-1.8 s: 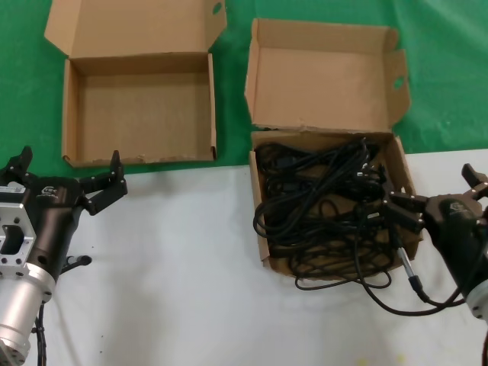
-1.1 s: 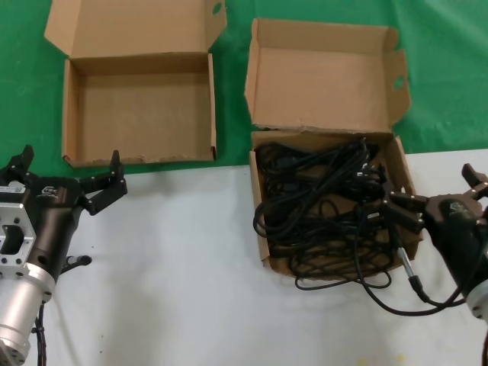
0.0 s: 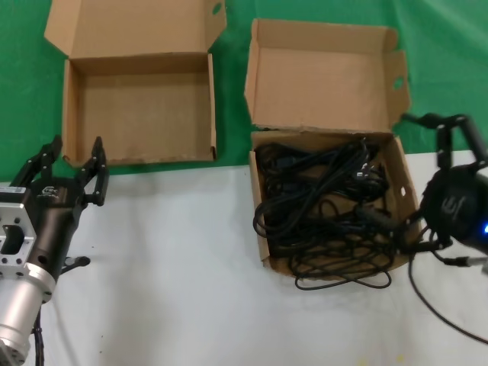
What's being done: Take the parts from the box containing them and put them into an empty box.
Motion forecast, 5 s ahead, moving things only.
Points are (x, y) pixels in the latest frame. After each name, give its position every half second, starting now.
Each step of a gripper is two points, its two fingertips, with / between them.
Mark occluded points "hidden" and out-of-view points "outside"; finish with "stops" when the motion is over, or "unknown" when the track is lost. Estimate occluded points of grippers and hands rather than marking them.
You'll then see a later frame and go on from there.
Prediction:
robot's left gripper: (54, 139)/(99, 141) (69, 137)/(87, 138) (75, 136)/(81, 137) stops
robot's right gripper: (364, 212)/(402, 122) (355, 241)/(334, 166) (336, 221)/(302, 166) (328, 215)/(301, 178) (320, 207)/(307, 191) (315, 200)/(310, 194) (294, 146)/(291, 141) (319, 173)/(315, 168) (334, 204)/(320, 186) (331, 213)/(308, 186) (321, 210)/(305, 192)

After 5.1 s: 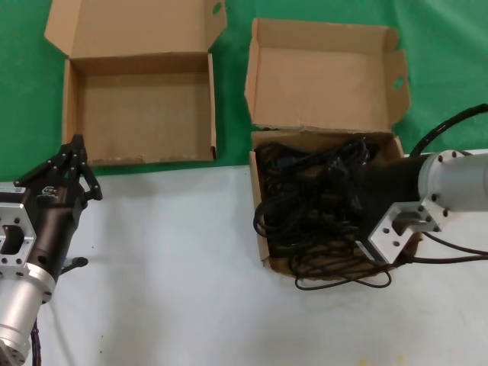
bundled black power cable: (313, 188) (308, 187) (262, 132) (205, 81) (156, 63) (149, 101) stops
robot's left gripper: (75, 136)/(81, 137) (75, 136)/(81, 137) (75, 136)/(81, 137) (75, 136)/(81, 137) (75, 136)/(81, 137) (75, 136)/(81, 137) (75, 136)/(81, 137) (74, 137)/(81, 137) (64, 139)/(87, 140) (44, 143)/(100, 146) (31, 149)/(106, 151)
robot's right gripper: (318, 210)/(304, 194) (306, 202)/(301, 196) (264, 146)/(260, 139) (207, 93)/(203, 86) (157, 75)/(152, 67) (158, 61)/(148, 42) (225, 18)/outside (257, 22)/outside (274, 57)/outside (295, 85)/(357, 6) (322, 115)/(397, 60)

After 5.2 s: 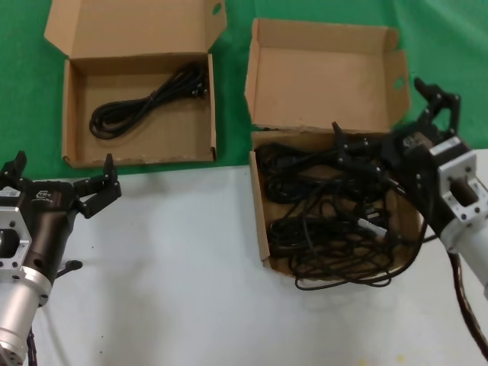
robot's right gripper: (335, 128)/(412, 84) (369, 164)/(448, 144) (377, 172)/(456, 158) stops

